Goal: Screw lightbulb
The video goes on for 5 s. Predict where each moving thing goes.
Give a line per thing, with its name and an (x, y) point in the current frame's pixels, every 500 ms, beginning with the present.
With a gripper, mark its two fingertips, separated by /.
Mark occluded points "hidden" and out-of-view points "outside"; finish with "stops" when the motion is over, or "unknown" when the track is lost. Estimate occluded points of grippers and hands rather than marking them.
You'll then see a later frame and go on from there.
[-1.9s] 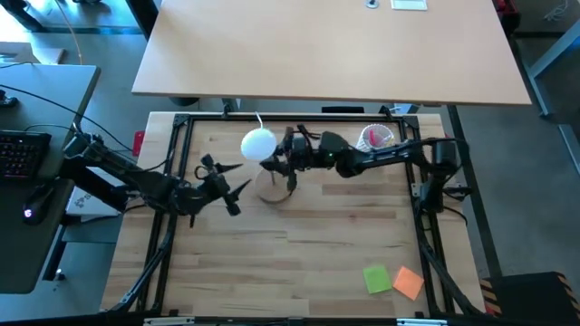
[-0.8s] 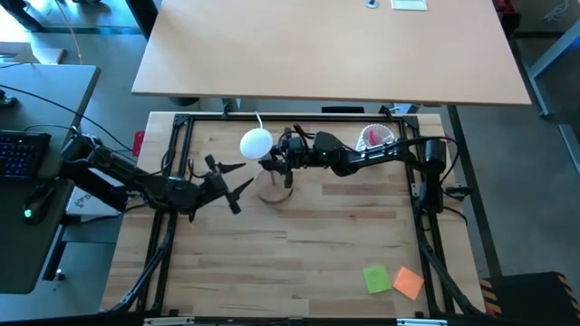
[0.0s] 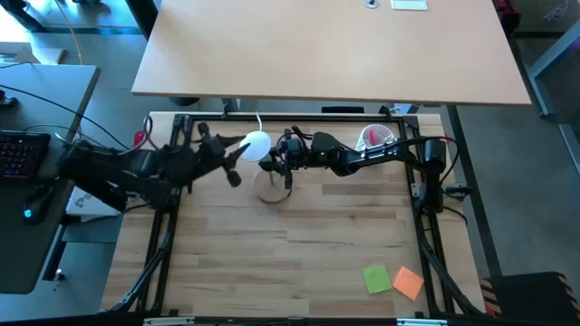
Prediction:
white lightbulb: (257, 148) (263, 146) (269, 145) (270, 147) (270, 147) (263, 146) stops
robot's left gripper: (246, 136)/(250, 142) (265, 143)/(266, 145) (270, 145)/(271, 146) (273, 146)/(273, 147) (272, 144)/(272, 145) (265, 139)/(266, 141) (245, 143)/(246, 145) (233, 157)/(234, 158) (246, 159)/(247, 160) (248, 157)/(249, 158) (244, 145)/(245, 146)
robot's right gripper: (259, 164)/(259, 156) (260, 162)/(260, 152) (267, 162)/(268, 145) (281, 162)/(286, 143) (286, 167)/(292, 148) (286, 166)/(292, 148) (291, 163)/(298, 143) (291, 185)/(297, 164) (276, 163)/(278, 144) (266, 163)/(268, 145) (265, 158)/(266, 142)

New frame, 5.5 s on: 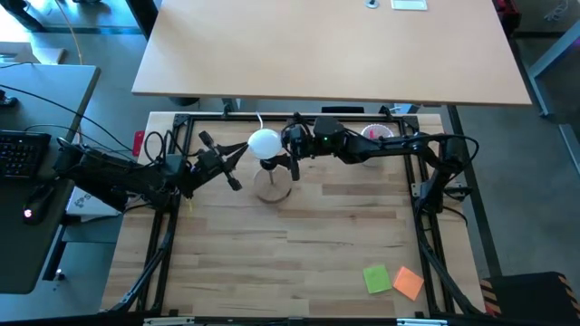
white lightbulb: (265, 146) (264, 146) (264, 149) (265, 147) (265, 141) (265, 137) (266, 135) stops
lamp stand with wooden base: (272, 179) (265, 178) (265, 179) (270, 176) (270, 174) (270, 172) (270, 170) stops
robot's left gripper: (248, 144)/(249, 146) (247, 142)/(248, 144) (249, 148)/(250, 149) (243, 141)/(245, 143) (244, 142)/(245, 143) (245, 128)/(246, 130) (250, 133)/(251, 134) (248, 143)/(249, 145) (245, 121)/(245, 121) (254, 121)/(254, 121) (257, 111)/(257, 111)
robot's right gripper: (265, 158)/(264, 147) (264, 156)/(263, 146) (264, 163)/(263, 152) (271, 161)/(270, 144) (283, 151)/(288, 134) (275, 156)/(277, 146) (276, 144)/(276, 142) (288, 130)/(290, 128) (286, 144)/(287, 143) (302, 155)/(302, 155) (282, 141)/(282, 141)

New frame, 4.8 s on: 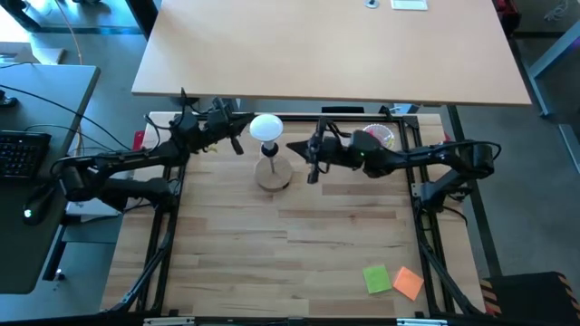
white lightbulb: (266, 130) (266, 130) (266, 129) (268, 130) (270, 131) (270, 131) (271, 131) (272, 130) (273, 140) (273, 139) (275, 134)
robot's left gripper: (254, 114)/(254, 114) (263, 117)/(263, 117) (260, 123)/(260, 123) (256, 131)/(256, 131) (253, 118)/(253, 118) (257, 125)/(257, 125) (255, 129)/(255, 129) (255, 129)/(255, 129) (252, 122)/(252, 122) (259, 140)/(259, 140) (252, 131)/(252, 131)
robot's right gripper: (287, 144)/(287, 144) (279, 138)/(279, 138) (281, 130)/(281, 130) (290, 116)/(290, 116) (288, 130)/(288, 130) (290, 144)/(291, 140) (288, 142)/(290, 126) (287, 139)/(286, 122) (296, 156)/(292, 139) (289, 152)/(289, 135) (297, 156)/(298, 138)

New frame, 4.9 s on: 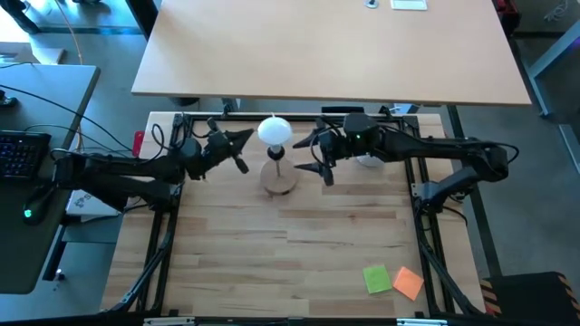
robot's right gripper: (296, 166)/(295, 148) (292, 146)/(293, 129) (297, 169)/(291, 151) (290, 145)/(292, 129) (293, 172)/(289, 153) (291, 145)/(294, 128) (294, 174)/(289, 156) (295, 142)/(298, 125) (293, 146)/(294, 129) (293, 162)/(291, 143) (294, 140)/(297, 124)

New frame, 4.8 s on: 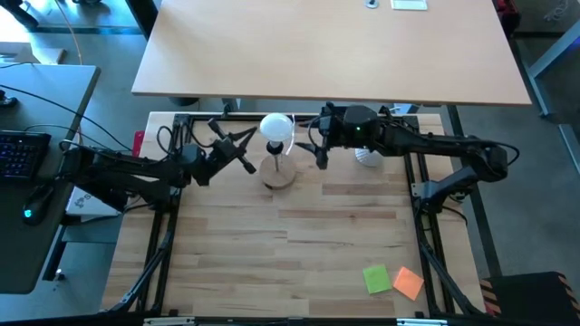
white lightbulb: (276, 129) (276, 128) (278, 126) (278, 125) (279, 124) stops
lamp stand with wooden base: (276, 164) (276, 163) (277, 160) (277, 158) (278, 158) (280, 155) (281, 154) (281, 154) (282, 153) (284, 151) (291, 147)
robot's left gripper: (257, 128)/(257, 128) (263, 133)/(263, 133) (261, 127)/(261, 127) (260, 129)/(260, 129) (264, 130)/(264, 130) (264, 123)/(264, 123) (260, 120)/(260, 120) (265, 130)/(265, 130) (269, 132)/(269, 132) (274, 136)/(274, 136) (275, 139)/(275, 139)
robot's right gripper: (297, 143)/(300, 126) (292, 141)/(294, 124) (291, 153)/(290, 136) (298, 142)/(300, 129) (294, 115)/(294, 114) (293, 124)/(293, 123) (295, 151)/(295, 151) (293, 139)/(295, 129) (274, 134)/(277, 121) (275, 130)/(277, 123) (270, 131)/(272, 124)

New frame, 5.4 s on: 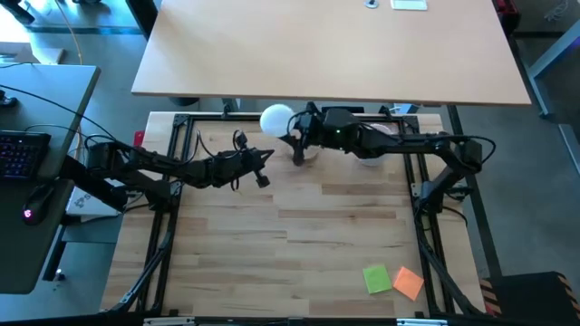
white lightbulb: (279, 122) (304, 132) (321, 142) (320, 145) (318, 144) (313, 140) (307, 136) stops
lamp stand with wooden base: (297, 143) (303, 141) (306, 139) (306, 144) (305, 155) (305, 163) (305, 172) stops
robot's left gripper: (274, 151)/(274, 151) (279, 149)/(280, 152) (303, 129)/(308, 139) (310, 133)/(311, 136) (310, 159)/(311, 160) (308, 165)/(309, 168) (305, 167)/(307, 172) (302, 164)/(304, 171) (302, 163)/(304, 170) (298, 160)/(300, 167) (293, 158)/(295, 166)
robot's right gripper: (276, 134)/(278, 126) (303, 136)/(306, 128) (313, 154)/(316, 146) (313, 156)/(316, 148) (308, 160)/(309, 152) (300, 150)/(302, 142) (297, 148)/(299, 141) stops

